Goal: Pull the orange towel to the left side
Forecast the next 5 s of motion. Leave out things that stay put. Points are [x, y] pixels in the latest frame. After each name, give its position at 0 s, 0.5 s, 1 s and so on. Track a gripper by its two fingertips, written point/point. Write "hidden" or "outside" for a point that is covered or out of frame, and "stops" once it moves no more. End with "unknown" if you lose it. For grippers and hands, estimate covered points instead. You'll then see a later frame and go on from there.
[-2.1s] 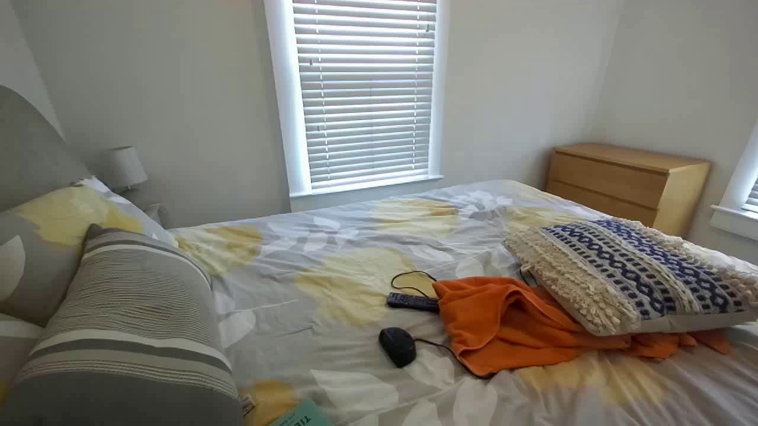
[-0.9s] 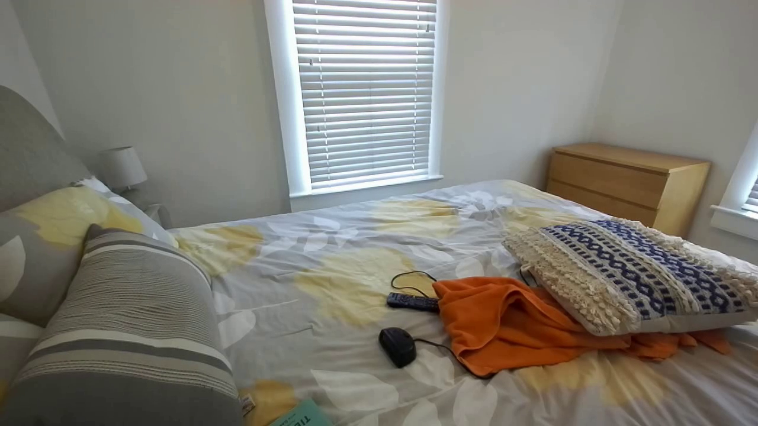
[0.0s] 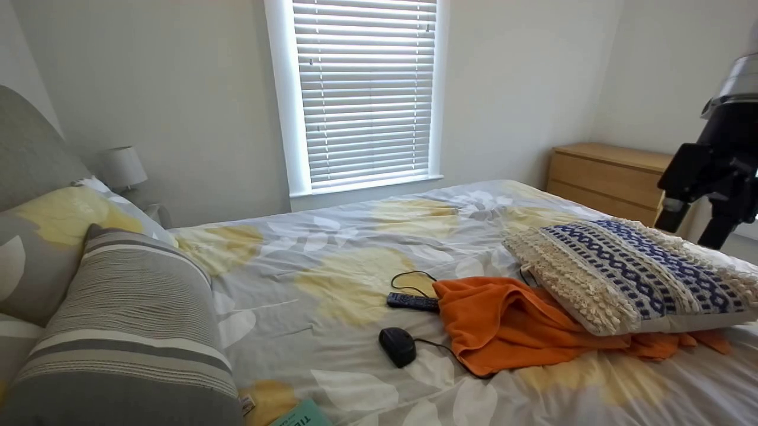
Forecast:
gripper: [709, 248]/[669, 234] [677, 257]/[631, 241] [675, 255]/[628, 239] [623, 265]/[571, 251] [580, 284]/[530, 272] [556, 306]/[510, 290] [545, 302]/[505, 284] [536, 300]/[499, 283] [522, 301]/[498, 289] [514, 298]/[498, 291] [504, 294]/[503, 294]

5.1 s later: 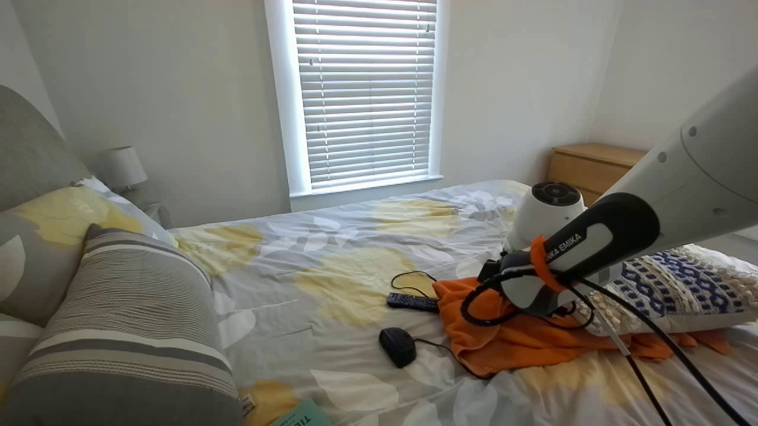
orange towel: [540, 327] [540, 327] [546, 328] [559, 331] [565, 334] [559, 319] [552, 298] [556, 299] [544, 278] [508, 266] [493, 293]
gripper: [503, 295]/[502, 294] [499, 300]/[498, 299] [514, 318]/[512, 318] [570, 334]/[568, 333] [583, 334]/[581, 334] [549, 271]/[547, 270] [537, 176]/[535, 176] [575, 160]/[574, 160] [575, 103]/[575, 101] [449, 26]/[447, 23] [389, 86]/[387, 83]

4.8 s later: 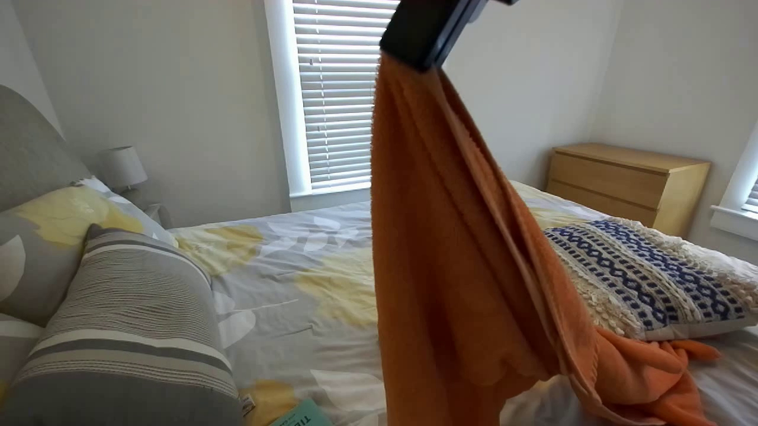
orange towel: [491, 284] [496, 307] [500, 330] [504, 351] [503, 351] [501, 351] [501, 362] [513, 395] [563, 403] [578, 404] [578, 404]
gripper: [412, 63]/[410, 61] [399, 126]/[397, 124] [451, 227]/[451, 226] [455, 248]/[454, 247] [446, 230]/[445, 229] [446, 235]/[445, 233] [442, 245]/[442, 243] [362, 344]/[361, 344] [351, 334]/[350, 336] [362, 326]/[350, 333] [483, 359]/[463, 368]

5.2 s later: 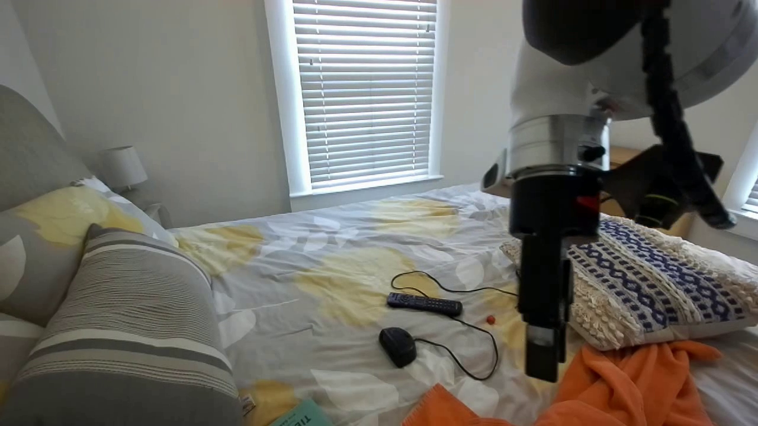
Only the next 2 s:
gripper: [551, 361]/[541, 378] [659, 349]/[660, 378] [648, 342]/[647, 372] [576, 335]/[568, 366] [547, 354]/[536, 385]

